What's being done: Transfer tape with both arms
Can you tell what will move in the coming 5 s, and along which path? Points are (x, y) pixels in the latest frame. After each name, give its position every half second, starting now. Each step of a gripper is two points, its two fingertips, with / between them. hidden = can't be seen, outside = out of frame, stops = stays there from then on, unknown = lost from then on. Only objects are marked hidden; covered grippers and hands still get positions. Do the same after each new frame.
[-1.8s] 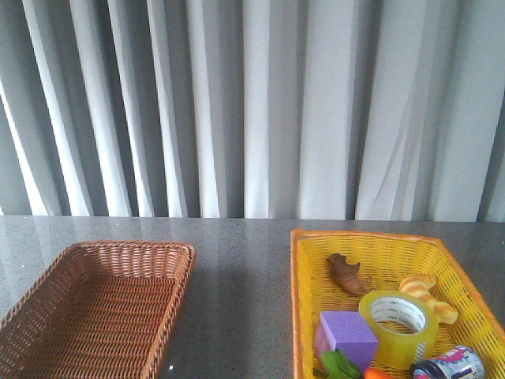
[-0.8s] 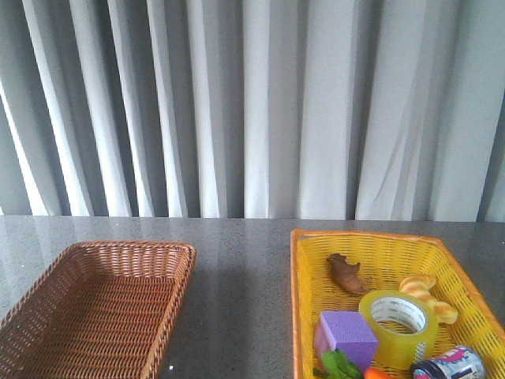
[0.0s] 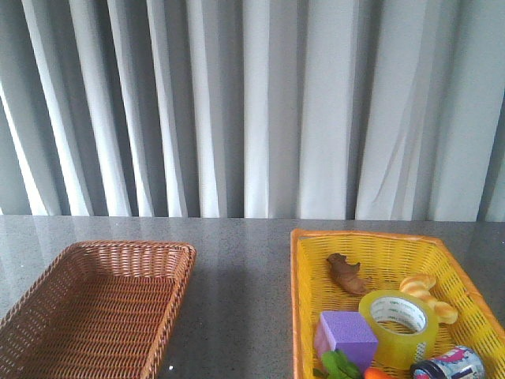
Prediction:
yellow tape roll: (398, 328) (398, 328) (398, 328) (398, 328) (398, 328) (398, 328) (398, 328) (395, 330) (382, 317) (310, 271) (260, 269)
robot's left gripper: outside outside outside outside/(14, 213) (10, 277)/(57, 277) (9, 289)/(57, 289) (9, 289)/(57, 289) (9, 293)/(57, 292) (9, 294)/(56, 293) (9, 294)/(56, 293) (8, 298)/(56, 298)
robot's right gripper: outside outside outside outside (462, 246)/outside (410, 290)/(453, 289) (398, 325)/(437, 324) (411, 329)/(426, 329) (417, 304)/(429, 303) (378, 212)/(390, 211) (267, 275)/(278, 271)

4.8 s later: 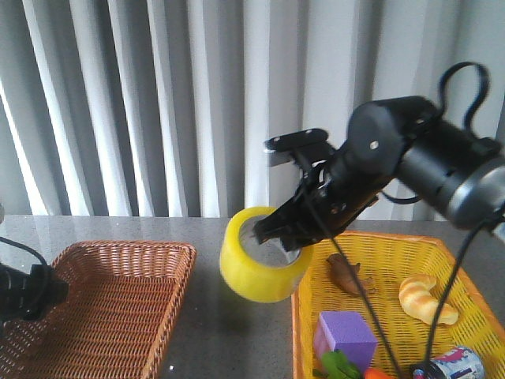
yellow tape roll: (266, 254) (250, 294) (235, 333) stops
robot's left gripper: (9, 295)/(56, 295) (8, 298)/(56, 298) (8, 298)/(56, 297) (8, 298)/(56, 297) (8, 297)/(56, 297) (11, 291)/(58, 290) (118, 143)/(160, 153) (200, 247)/(232, 261) (209, 299)/(238, 313) (205, 312)/(234, 326) (210, 324)/(228, 331)
robot's right gripper: (287, 243)/(298, 239) (267, 303)/(278, 299) (252, 314)/(264, 307) (251, 265)/(278, 253) (443, 74)/(468, 71) outside outside stops

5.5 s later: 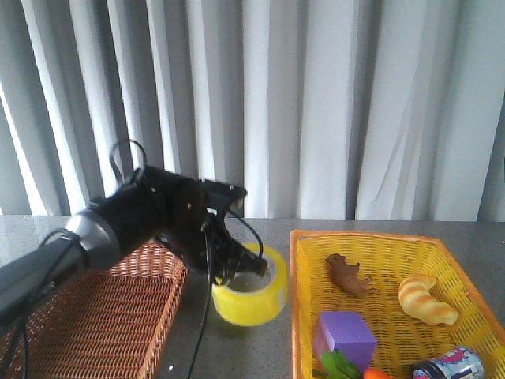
yellow tape roll: (249, 284) (166, 172) (97, 246) (95, 307) (94, 316) (95, 322) stops
robot's left gripper: (222, 273)/(233, 276) (139, 160)/(152, 163) (65, 230)/(79, 231) (65, 296)/(77, 298) (59, 301)/(86, 304) (57, 204)/(89, 205) outside outside outside outside outside

